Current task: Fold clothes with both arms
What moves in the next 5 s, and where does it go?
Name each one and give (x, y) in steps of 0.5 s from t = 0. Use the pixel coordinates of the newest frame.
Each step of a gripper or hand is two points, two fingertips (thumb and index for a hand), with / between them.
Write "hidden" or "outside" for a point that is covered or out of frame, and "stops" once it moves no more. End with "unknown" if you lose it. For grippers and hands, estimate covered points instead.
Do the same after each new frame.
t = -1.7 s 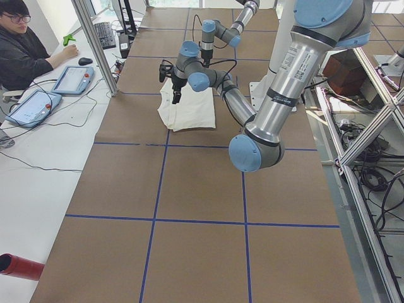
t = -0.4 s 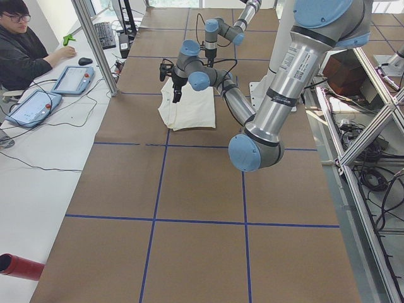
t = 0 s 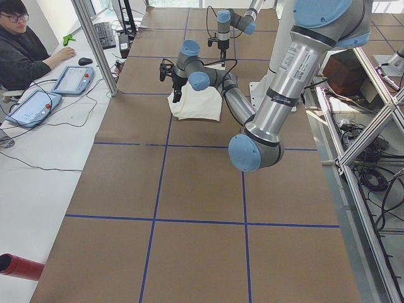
cream shirt: (197, 95) (205, 91) (212, 87) (214, 86) (214, 86) (214, 86) (214, 86) (214, 86) (214, 86) (211, 87) (204, 90)
hand on the right: (70, 49)/(75, 52) (70, 48)/(75, 52) (70, 48)/(75, 52) (69, 48)/(74, 52) (69, 48)/(74, 52) (70, 48)/(75, 51) (70, 47)/(75, 51) (75, 46)/(81, 49) (80, 44)/(87, 47) (84, 44)/(91, 47) (85, 45)/(91, 48)
robot's left gripper: (174, 102)/(174, 89) (174, 103)/(174, 90) (182, 104)/(182, 91) (209, 108)/(204, 96) (224, 112)/(218, 102) (225, 116)/(219, 107) (225, 116)/(219, 108) (224, 116)/(219, 109) (222, 113)/(222, 113) (218, 112)/(218, 112) (200, 112)/(199, 112)
robot's right gripper: (222, 68)/(222, 67) (244, 64)/(244, 64) (243, 64)/(244, 61) (225, 58)/(228, 55) (219, 56)/(223, 53) stops

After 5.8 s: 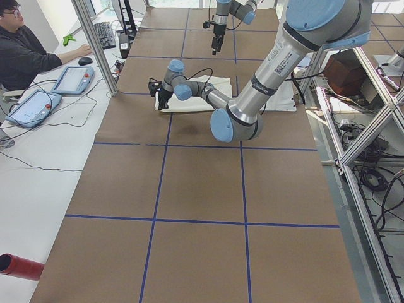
hand on the right: (86, 46)/(93, 49) (83, 45)/(88, 49) (79, 44)/(84, 48) (80, 49)/(85, 50) (81, 54)/(87, 52) (81, 56)/(87, 53) (81, 57)/(87, 54) stops
robot's left gripper: (159, 110)/(159, 110) (152, 108)/(152, 108) (148, 113)/(148, 108) (159, 115)/(158, 103) (175, 106)/(174, 93) (186, 105)/(185, 92) (187, 105)/(186, 93) (187, 106)/(186, 93) (188, 106)/(187, 93) (191, 106)/(190, 94) (193, 106)/(191, 93)
robot's right gripper: (214, 56)/(219, 53) (214, 56)/(218, 53) (213, 57)/(218, 54) (211, 62)/(215, 58) (215, 74)/(217, 67) (221, 85)/(220, 76) (223, 88)/(221, 78) (224, 87)/(222, 77) (222, 85)/(220, 75) (219, 83)/(218, 72) (219, 77)/(217, 67)

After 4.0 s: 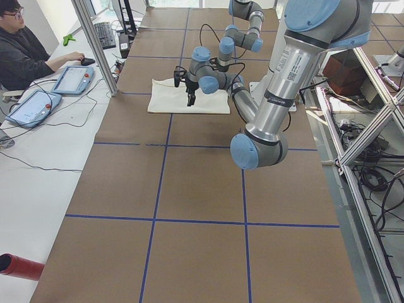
hand on the right: (80, 59)/(85, 56) (80, 59)/(85, 56) (80, 59)/(85, 56) (79, 59)/(84, 56) (76, 60)/(81, 58) (72, 61)/(78, 59) (67, 59)/(73, 59) (64, 54)/(69, 55) (67, 50)/(72, 52) (70, 47)/(76, 49) (74, 44)/(79, 47)
robot's left gripper: (188, 106)/(187, 93) (191, 106)/(190, 94) (193, 106)/(191, 93) (195, 107)/(193, 94) (216, 113)/(211, 101) (230, 118)/(222, 107) (231, 116)/(224, 107) (231, 116)/(224, 108) (230, 114)/(225, 108) (228, 110)/(227, 109) (228, 110)/(227, 109)
robot's right gripper: (222, 85)/(220, 75) (219, 83)/(218, 72) (219, 78)/(217, 67) (216, 76)/(215, 66) (216, 73)/(214, 64) stops

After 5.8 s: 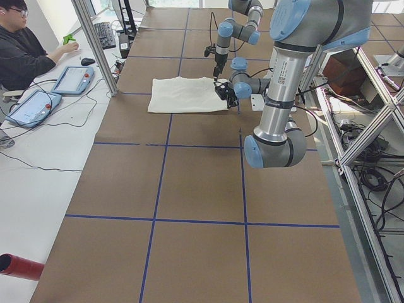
cream shirt: (189, 95) (189, 95) (189, 95) (189, 95) (189, 95) (189, 95) (189, 95) (191, 95) (198, 95) (204, 94) (203, 94)
hand on the right: (74, 43)/(79, 46) (70, 45)/(75, 48) (66, 47)/(71, 50) (71, 45)/(77, 48) (78, 43)/(84, 44) (80, 45)/(86, 45) (77, 49)/(83, 50) (76, 52)/(81, 53) (76, 52)/(81, 54) (75, 52)/(80, 55) (68, 53)/(73, 55)
robot's left gripper: (228, 108)/(228, 108) (228, 107)/(228, 106) (228, 106)/(228, 105) (228, 106)/(228, 105) (228, 106)/(228, 106) (228, 106)/(227, 106) (228, 106)/(227, 106) (228, 106)/(228, 106) (234, 101)/(234, 101) (245, 94)/(245, 93) (240, 92)/(240, 91)
robot's right gripper: (216, 81)/(220, 74) (217, 83)/(222, 76) (219, 84)/(224, 76) (218, 87)/(223, 80) (218, 87)/(223, 80) (218, 87)/(222, 81) (219, 85)/(220, 84) (219, 84)/(219, 84) (222, 80)/(222, 79) (232, 74)/(232, 73) (226, 73)/(226, 73)

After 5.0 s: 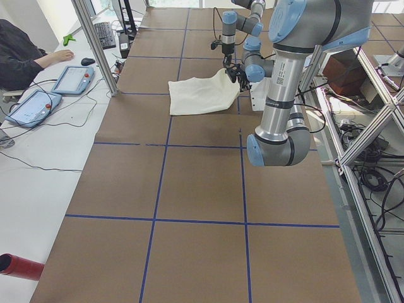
cream shirt: (204, 94) (198, 95) (192, 96) (186, 97) stops
hand on the right: (68, 52)/(74, 55) (61, 55)/(66, 56) (54, 57)/(58, 56) (46, 59)/(50, 57) (46, 59)/(50, 57) (46, 59)/(50, 57) (46, 59)/(50, 57) (53, 51)/(54, 47) (59, 43)/(59, 37) stops
robot's left gripper: (241, 92)/(241, 91) (220, 88)/(219, 87) (206, 91)/(205, 91) (191, 93)/(190, 92) (175, 96)/(175, 96) (170, 103)/(169, 99) (166, 107)/(163, 95) (170, 104)/(167, 92) (171, 105)/(168, 93) (172, 106)/(169, 93) (174, 105)/(172, 91)
robot's right gripper: (227, 74)/(228, 74) (210, 70)/(210, 70) (194, 71)/(194, 71) (188, 76)/(188, 76) (182, 75)/(182, 75) (175, 77)/(179, 74) (169, 72)/(178, 67) (183, 81)/(191, 75) (187, 87)/(192, 79) (176, 86)/(180, 77) (165, 81)/(170, 72)

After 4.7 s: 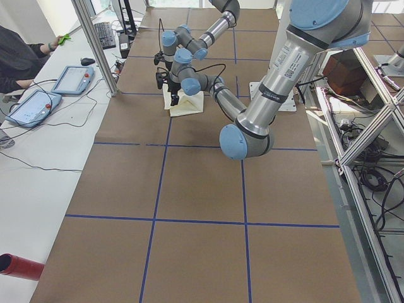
cream shirt: (184, 97) (184, 97) (184, 97) (184, 97) (184, 97) (186, 97) (191, 97) (196, 97) stops
robot's left gripper: (172, 106)/(169, 93) (179, 103)/(177, 89) (186, 105)/(185, 91) (186, 106)/(185, 92) (189, 103)/(188, 89) (198, 100)/(198, 87) (214, 104)/(214, 90) (221, 101)/(221, 87) (230, 102)/(230, 88) (209, 108)/(210, 92) (167, 132)/(173, 117)
robot's right gripper: (172, 85)/(176, 76) (161, 76)/(165, 68) (153, 63)/(157, 56) (152, 57)/(156, 50) (152, 55)/(156, 48) (151, 54)/(156, 47) (151, 53)/(155, 47) (151, 53)/(155, 47) (152, 53)/(156, 46) (161, 47)/(164, 41) (169, 30)/(170, 23)

